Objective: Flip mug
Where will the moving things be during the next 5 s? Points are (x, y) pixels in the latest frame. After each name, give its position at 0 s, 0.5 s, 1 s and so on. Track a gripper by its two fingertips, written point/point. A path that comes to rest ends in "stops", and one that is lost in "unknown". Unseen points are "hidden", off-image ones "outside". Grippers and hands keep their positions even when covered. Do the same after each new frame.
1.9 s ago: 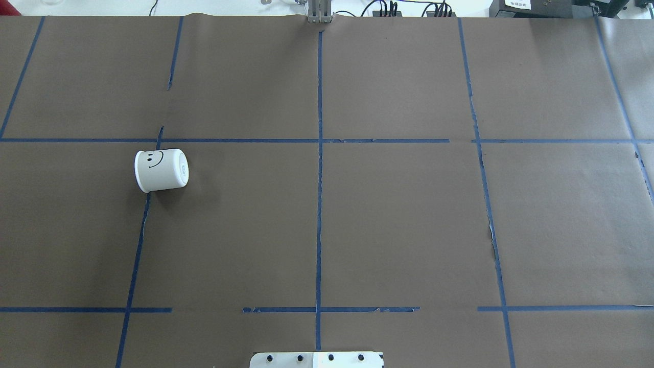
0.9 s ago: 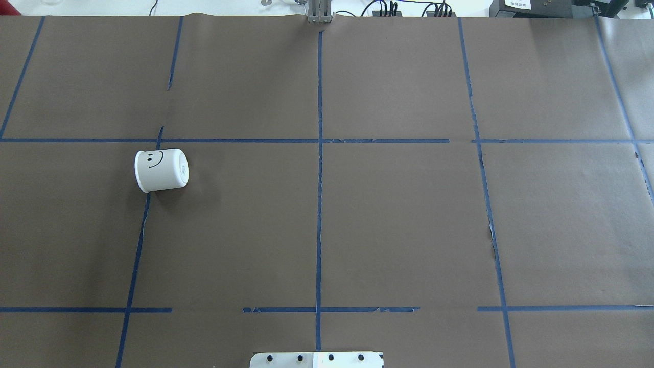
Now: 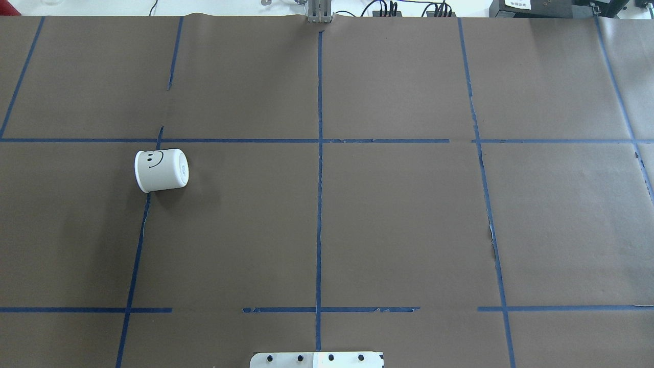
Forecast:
white smiley mug: (161, 171) (161, 171) (161, 171) (161, 171) (161, 171) (161, 171) (161, 171) (165, 166) (171, 158) (211, 133) (273, 125)
robot's left gripper: outside (7, 135)/(32, 116) (66, 135)/(75, 109) (89, 151)/(87, 129) (129, 169)/(131, 151) (140, 177)/(144, 161) (148, 175)/(152, 159) (158, 168)/(160, 160) (164, 152)/(164, 151) (200, 121)/(200, 120) (279, 99)/(280, 97)

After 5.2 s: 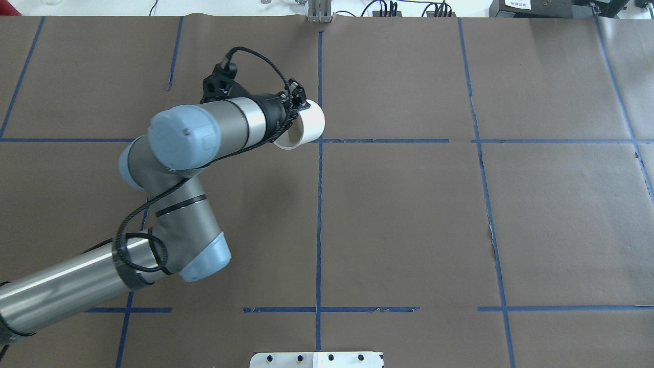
white smiley mug: (298, 125) (314, 147) (318, 165) (321, 184) (324, 198) stops
robot's left gripper: (303, 107)/(304, 105) (331, 144)/(333, 143) (333, 171)/(335, 170) (336, 183)/(338, 182) (335, 192)/(340, 189) (323, 198)/(354, 178) (307, 188)/(345, 166) (264, 140)/(307, 116) (168, 88)/(218, 70) (15, 21)/(74, 15) outside

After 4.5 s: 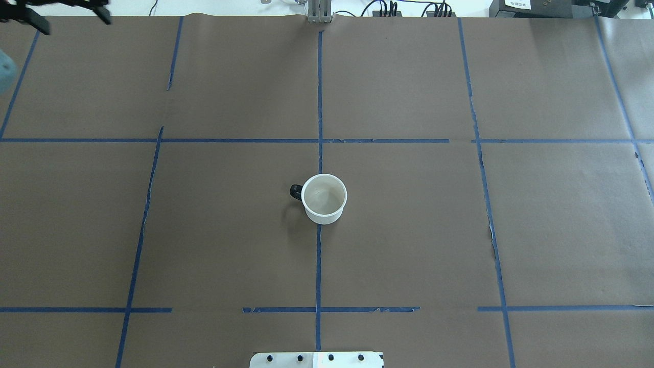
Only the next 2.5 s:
robot's left gripper: (25, 23)/(83, 16) outside outside outside outside outside

